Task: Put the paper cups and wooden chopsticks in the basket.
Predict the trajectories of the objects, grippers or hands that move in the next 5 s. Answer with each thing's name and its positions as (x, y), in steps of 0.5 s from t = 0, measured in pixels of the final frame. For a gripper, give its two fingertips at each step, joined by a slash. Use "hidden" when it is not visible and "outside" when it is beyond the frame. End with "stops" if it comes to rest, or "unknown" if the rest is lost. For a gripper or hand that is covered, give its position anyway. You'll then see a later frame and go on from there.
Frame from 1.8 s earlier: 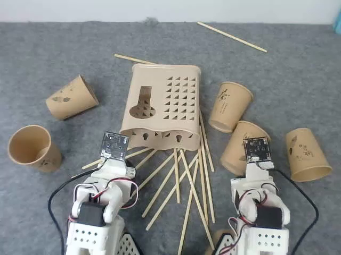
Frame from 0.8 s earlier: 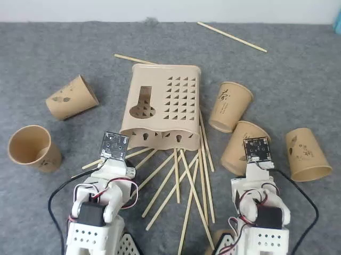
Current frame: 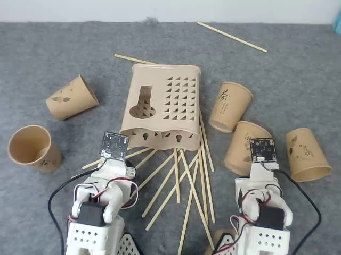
beige plastic basket: (162, 106) (162, 106) (162, 106) (162, 106) (162, 106) (162, 105) (162, 103) (163, 102) (161, 92) (154, 94) (144, 106)
left gripper: (121, 161)/(126, 161) (122, 162)/(126, 162) (124, 164)/(128, 164) (108, 143)/(113, 142) (104, 143)/(131, 141) (110, 137)/(131, 135) (115, 130)/(131, 128) (120, 123)/(131, 122) (107, 77)/(114, 75) (100, 36)/(105, 33) (92, 23)/(105, 20)

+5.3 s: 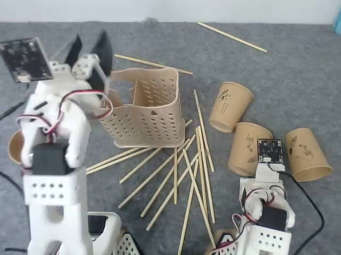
beige plastic basket: (142, 108) (141, 105) (140, 101) (139, 98) (80, 112) (50, 163) (39, 198) (39, 199) (39, 199) (35, 198) (27, 191)
brown paper cup: (35, 148) (35, 148) (35, 148) (35, 148) hidden hidden (1, 142) hidden hidden (1, 142) (1, 140)
wooden chopstick: (156, 151) (156, 151) (157, 150) (158, 149) (157, 149) (157, 149) (166, 140) (171, 139) stops
left gripper: (78, 34)/(104, 29) (83, 47)/(102, 43) (87, 61)/(100, 56) (92, 74)/(98, 70) (21, 72)/(27, 68) (1, 82)/(8, 79) (22, 122)/(36, 117) (31, 154)/(49, 149) (32, 180)/(50, 176) (27, 195)/(40, 191) (15, 187)/(26, 183)

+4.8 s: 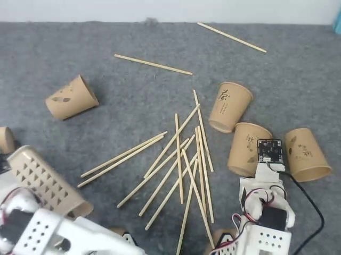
beige plastic basket: (29, 197) (24, 182) (35, 181) (44, 183) (42, 182) (31, 175) (18, 165) (14, 162) stops
brown paper cup: (1, 141) (0, 137) hidden (2, 146) (1, 145) hidden hidden (1, 106) (0, 108) stops
wooden chopstick: (121, 161) (126, 162) (131, 164) stops
left gripper: (17, 194)/(29, 190) (11, 178)/(22, 174) (20, 175)/(33, 172) (25, 192)/(39, 188) (29, 196)/(44, 193) (21, 182)/(36, 179) (5, 165)/(13, 160) (0, 164)/(3, 158) (1, 171)/(12, 167) (3, 176)/(25, 172) (4, 178)/(29, 168)

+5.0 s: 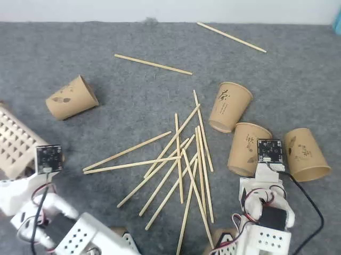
beige plastic basket: (13, 160) (13, 160) (12, 159) (11, 158) (9, 157) (7, 156) (6, 150) (4, 145) (4, 145) (4, 145) hidden
left gripper: (4, 178)/(29, 168) (8, 169)/(36, 164) (7, 156)/(40, 154) (5, 154)/(37, 154) (3, 157)/(31, 157) (2, 159)/(25, 159) (2, 152)/(19, 150) (3, 146)/(15, 142) outside outside outside

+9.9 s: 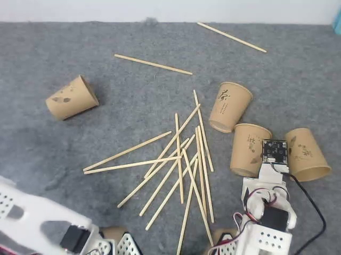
beige plastic basket: hidden hidden hidden hidden hidden hidden hidden (10, 166) (12, 161) (14, 156) (14, 156)

